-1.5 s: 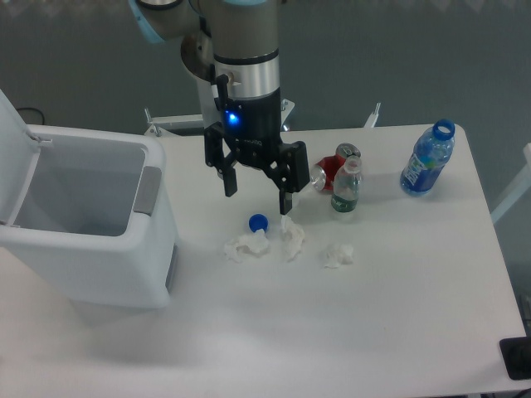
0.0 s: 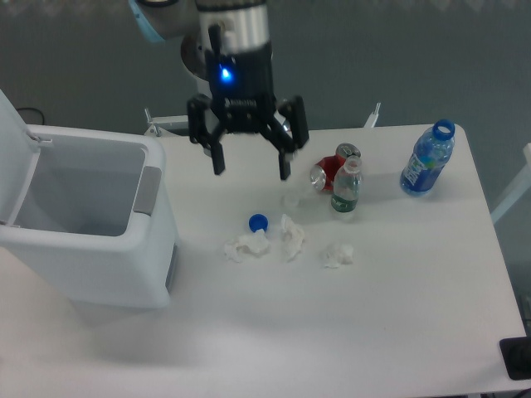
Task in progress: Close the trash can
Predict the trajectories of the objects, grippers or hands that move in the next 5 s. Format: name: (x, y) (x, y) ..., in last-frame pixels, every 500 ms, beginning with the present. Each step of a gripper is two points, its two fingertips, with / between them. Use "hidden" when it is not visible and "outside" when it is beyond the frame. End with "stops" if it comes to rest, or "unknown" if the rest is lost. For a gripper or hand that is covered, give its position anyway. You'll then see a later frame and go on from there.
gripper: (283, 178)/(223, 172) (246, 132)/(178, 134) (181, 122)/(113, 118) (132, 107)/(65, 95) (92, 89)/(20, 69) (25, 87)/outside outside outside outside outside outside

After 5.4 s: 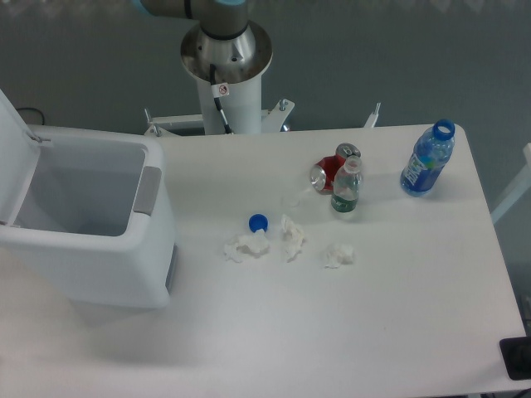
white trash can lid: (3, 154) (4, 154) (6, 152) (11, 150) (26, 155) (40, 165) (50, 171) (58, 175) (65, 178) stops
gripper: outside outside outside outside (8, 142)/outside (48, 156)/outside (77, 166)/(18, 139) (94, 173)/(38, 148) (101, 176)/(46, 152) (109, 181)/(55, 156) (118, 189)/(65, 165)

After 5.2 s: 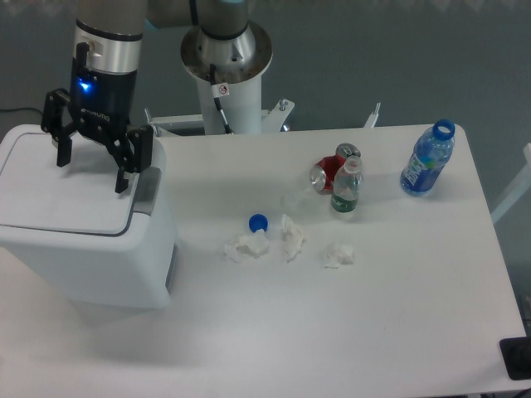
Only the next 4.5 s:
gripper: (119, 190)/(65, 165) (123, 191)/(69, 167) (124, 193)/(71, 169) (124, 193)/(71, 169) (130, 194)/(77, 171) (130, 194)/(77, 170) (127, 192)/(75, 168) (124, 188)/(71, 164) (148, 185)/(93, 163) (231, 189)/(176, 174)

